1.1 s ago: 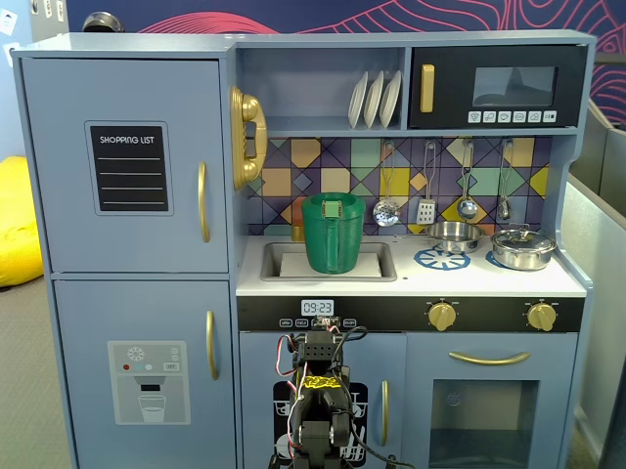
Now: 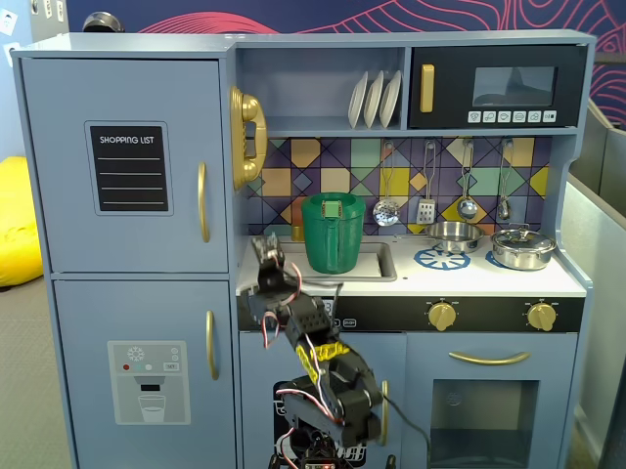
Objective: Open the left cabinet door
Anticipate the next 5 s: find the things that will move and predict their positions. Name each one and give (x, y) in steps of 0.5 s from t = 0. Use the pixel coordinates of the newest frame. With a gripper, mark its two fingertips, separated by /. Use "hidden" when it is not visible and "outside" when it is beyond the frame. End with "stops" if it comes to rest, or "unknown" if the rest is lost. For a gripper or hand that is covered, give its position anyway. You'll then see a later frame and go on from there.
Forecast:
blue cabinet door with shopping list: (130, 167) (130, 167) (130, 167) (130, 167) (125, 171) (120, 175) (117, 177) (105, 181) (85, 185) (80, 187) (80, 187)
gripper: (257, 291)/(256, 291) (229, 227)/(227, 227) (212, 213)/(197, 215) (199, 209)/(184, 212) (171, 218)/(160, 224) (186, 228)/(176, 235) (232, 217)/(228, 218) (182, 224)/(181, 224) (139, 242)/(139, 243) (225, 234)/(224, 234) (289, 312)/(289, 311)

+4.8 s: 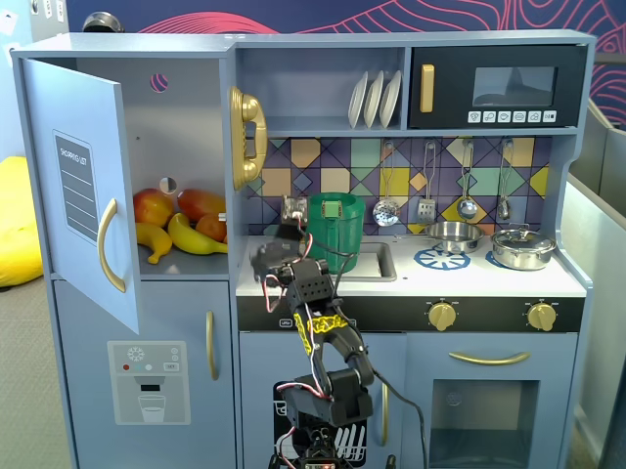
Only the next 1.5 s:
gripper: (269, 264)/(268, 264) (320, 378)/(319, 378) (326, 425)/(326, 425) (328, 423)/(326, 423)

